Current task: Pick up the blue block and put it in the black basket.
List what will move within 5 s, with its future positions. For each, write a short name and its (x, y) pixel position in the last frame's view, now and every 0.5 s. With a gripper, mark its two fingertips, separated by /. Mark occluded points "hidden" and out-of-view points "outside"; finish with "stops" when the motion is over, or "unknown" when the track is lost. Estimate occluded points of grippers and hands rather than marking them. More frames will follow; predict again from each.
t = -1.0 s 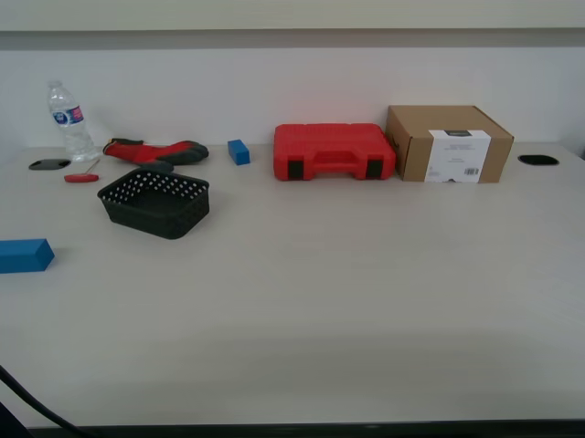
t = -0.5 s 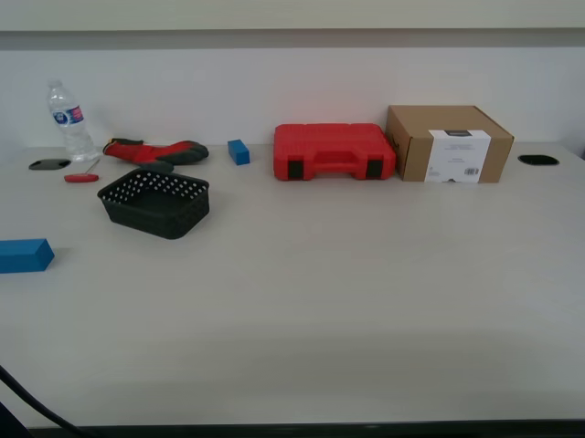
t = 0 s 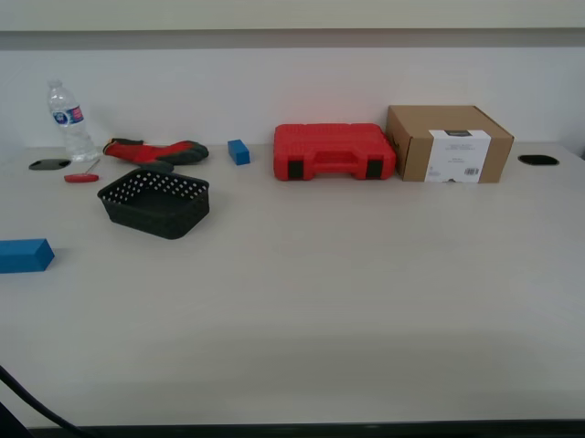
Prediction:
blue block: (23, 255) (23, 255) (23, 255) (23, 255) (23, 255) (32, 232) (54, 158) (181, 179) (154, 186) (162, 200) (161, 205)
robot's left gripper: outside (52, 91)/(52, 91) outside (17, 243)/(19, 241) (19, 263)/(55, 228) (38, 271)/(56, 257) (68, 178)/(86, 167) (179, 197)/(196, 191) (151, 201)/(170, 199) (158, 214)/(183, 207) (171, 184)/(176, 183)

